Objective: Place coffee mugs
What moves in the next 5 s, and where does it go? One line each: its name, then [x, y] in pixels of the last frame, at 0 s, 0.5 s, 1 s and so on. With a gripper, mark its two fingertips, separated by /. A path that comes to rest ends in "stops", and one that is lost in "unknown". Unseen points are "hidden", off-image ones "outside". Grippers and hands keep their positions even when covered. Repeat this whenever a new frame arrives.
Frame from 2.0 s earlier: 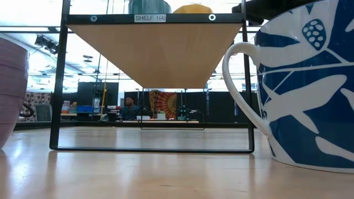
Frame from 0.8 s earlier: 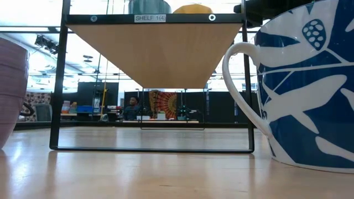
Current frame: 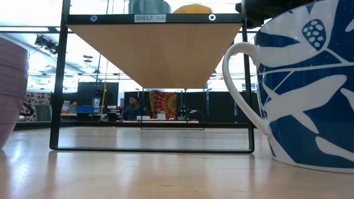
purple mug: [7, 92] [7, 92] [7, 92] [7, 92] [8, 92] [12, 92] [10, 84] [8, 82] [7, 82] [11, 82] [18, 74]
robot's right gripper: [239, 7]/[231, 11] [239, 8]/[231, 12] [240, 7]/[232, 11] [243, 4]/[234, 9] [244, 7]/[235, 11] [243, 7]/[233, 12] [241, 8]/[232, 13] [241, 9]/[232, 14] [245, 12]/[236, 17] [245, 9]/[235, 15] [241, 14]/[233, 20]

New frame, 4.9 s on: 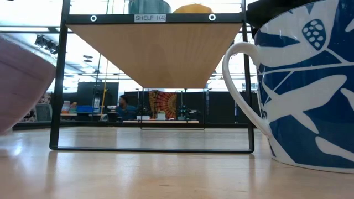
purple mug: [15, 83] [30, 38] [59, 22] [87, 5] [106, 3] [122, 3] [135, 4] stops
robot's left gripper: outside outside [12, 14]/[6, 9] outside outside [106, 12]/[103, 8] [108, 19]/[102, 10] [99, 15]/[90, 2] [91, 15]/[81, 7] [83, 12]/[71, 1] [79, 26]/[66, 16]
robot's right gripper: [241, 13]/[233, 20] [238, 16]/[231, 23] [239, 19]/[232, 24] [244, 23]/[236, 29] [258, 18]/[249, 26] [266, 13]/[256, 21] [266, 13]/[255, 21] [267, 17]/[257, 26] [269, 15]/[261, 25] [283, 25]/[275, 35] outside/[284, 5]

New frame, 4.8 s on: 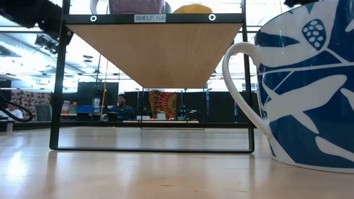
blue and white floral mug: [309, 88] [309, 88] [309, 88] [310, 91] [313, 95] [316, 99] [307, 101] [304, 102] stops
robot's left gripper: [80, 24]/[68, 13] [80, 28]/[70, 17] [79, 33]/[69, 21] [77, 39]/[68, 28] [77, 40]/[68, 28] [76, 39]/[66, 27] [75, 40]/[66, 28] [72, 39]/[61, 26] [72, 38]/[61, 26] [72, 39]/[61, 25] [68, 37]/[56, 23]
robot's right gripper: [289, 5]/[279, 19] outside outside outside/[339, 41] outside/[349, 67] outside/[338, 77] [326, 84]/[314, 81] [331, 67]/[317, 63] [315, 46]/[303, 47] [271, 56]/[273, 59] [279, 72]/[279, 73]

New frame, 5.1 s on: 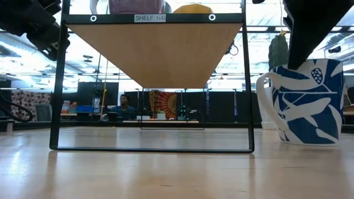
blue and white floral mug: [304, 102] [300, 100] [301, 101] [303, 102] [304, 102] [305, 102] [306, 102] [310, 102] [320, 102] [327, 102] [329, 102]
robot's left gripper: [68, 37]/[55, 23] [66, 36]/[53, 22] [66, 37]/[53, 22] [65, 36]/[53, 21] [59, 34]/[43, 17] [59, 34]/[43, 17] [59, 34]/[43, 17] [58, 36]/[43, 20] [58, 37]/[43, 20] [58, 37]/[43, 20] [57, 40]/[42, 24]
robot's right gripper: [281, 74]/[281, 74] [305, 83]/[299, 81] [324, 84]/[318, 84] [319, 76]/[310, 76] [329, 86]/[316, 85] [342, 82]/[309, 80] [315, 31]/[278, 42] [306, 73]/[272, 70] [348, 83]/[306, 80] outside outside

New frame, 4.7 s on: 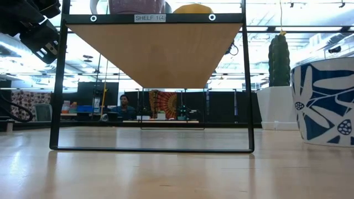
blue and white floral mug: [329, 102] [329, 102] [329, 102] [325, 96] [316, 81] [306, 67] [282, 39] [241, 9] [208, 5] [195, 4] [195, 4]
robot's left gripper: [58, 38]/[43, 21] [57, 41]/[42, 25] [53, 51]/[38, 38] [52, 53]/[37, 39] [52, 53]/[37, 40] [52, 53]/[37, 40] [52, 53]/[37, 40] [54, 54]/[40, 40] [57, 55]/[44, 41] [57, 55]/[45, 41] [59, 53]/[46, 41]
robot's right gripper: outside outside outside outside outside [347, 80]/[346, 81] [315, 40]/[313, 43] outside outside outside/[219, 3] outside

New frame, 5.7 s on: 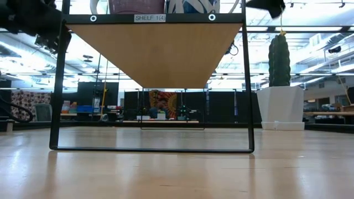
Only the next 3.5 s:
robot's left gripper: [76, 26]/[72, 21] [78, 19]/[78, 19] [83, 25]/[83, 24] [79, 19]/[78, 18] stops
robot's right gripper: outside/[240, 6] [257, 22]/[252, 33] [256, 47]/[253, 56] stops

